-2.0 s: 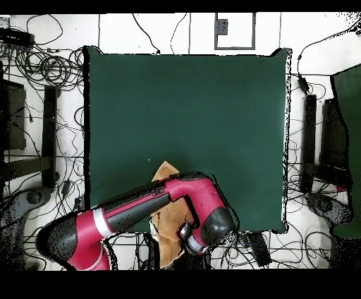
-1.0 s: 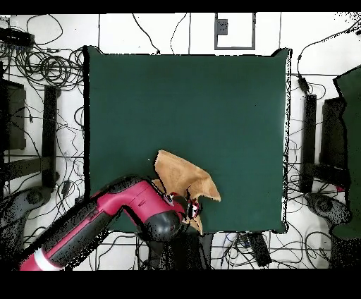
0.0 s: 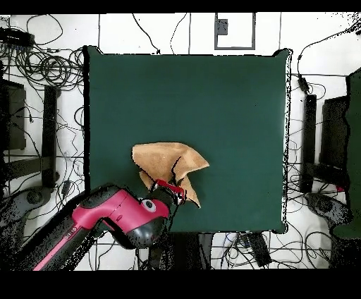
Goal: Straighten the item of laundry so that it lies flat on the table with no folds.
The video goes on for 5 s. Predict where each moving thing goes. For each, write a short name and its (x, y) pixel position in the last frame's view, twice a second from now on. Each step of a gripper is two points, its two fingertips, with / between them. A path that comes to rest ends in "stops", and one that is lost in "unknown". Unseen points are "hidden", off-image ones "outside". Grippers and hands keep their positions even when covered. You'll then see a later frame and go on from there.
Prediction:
tan towel: (168, 170) (161, 159) (164, 156) (166, 162) (169, 172) (169, 171) (171, 166) (174, 161) (175, 159) (178, 162) (180, 162)
gripper: (179, 176)/(179, 176) (173, 162)/(173, 162) (181, 154)/(181, 154) (187, 171)/(187, 171) (192, 184)/(192, 184) (189, 185)/(189, 185) (196, 171)/(196, 171) (194, 159)/(194, 159) (197, 157)/(197, 157) (205, 169)/(205, 169) (205, 172)/(205, 172)

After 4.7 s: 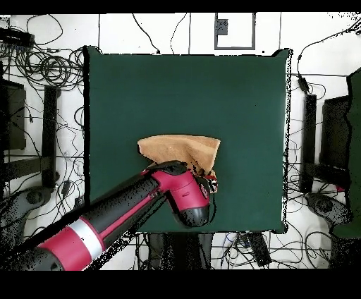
tan towel: (180, 163) (180, 162) (179, 159) (178, 155) (178, 155) (178, 159) (176, 163) (173, 163) (170, 162) stops
gripper: (207, 171)/(207, 171) (205, 172)/(205, 172) (202, 164)/(202, 164) (194, 153)/(194, 153) (198, 155)/(198, 155) (199, 163)/(199, 163) (193, 172)/(193, 172) (188, 173)/(188, 173) (183, 173)/(183, 173) stops

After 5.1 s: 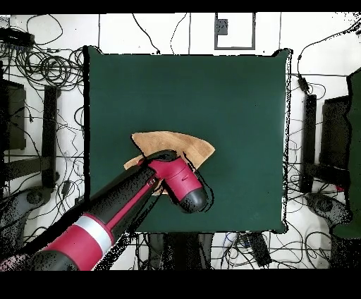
gripper: (182, 173)/(182, 173) (182, 172)/(182, 172) (182, 172)/(182, 172) (182, 172)/(182, 172) (183, 172)/(183, 172) (182, 171)/(186, 173) (179, 169)/(188, 173) (173, 175)/(182, 179) (155, 189)/(165, 191) (142, 191)/(153, 193) (141, 174)/(151, 177)

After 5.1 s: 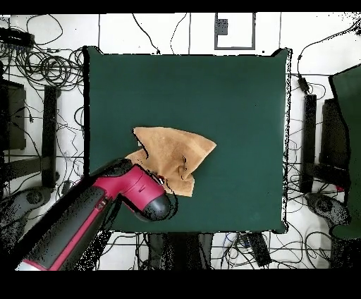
tan towel: (169, 159) (170, 149) (170, 148) (171, 151) (173, 153) (168, 154) (164, 162) (162, 168) (159, 177) (157, 185) (158, 184)
gripper: (142, 168)/(153, 171) (145, 148)/(154, 153) (146, 146)/(155, 152) (153, 149)/(162, 154) (152, 155)/(161, 159) (145, 164)/(153, 168) (140, 175)/(148, 179) (138, 184)/(146, 189) (138, 195)/(145, 201) (138, 208)/(145, 214) (140, 206)/(150, 209)

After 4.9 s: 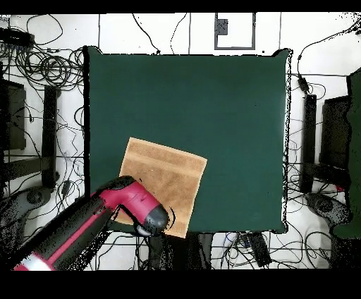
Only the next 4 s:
tan towel: (156, 187) (165, 174) (175, 166) (178, 167) (173, 173) (168, 179) (166, 182) stops
gripper: (138, 208)/(147, 212) (156, 183)/(166, 185) (170, 167)/(180, 170) (175, 170)/(183, 176) (167, 180)/(175, 186) (158, 194)/(166, 200) (156, 204)/(163, 209) (156, 203)/(163, 209) (159, 202)/(166, 208)

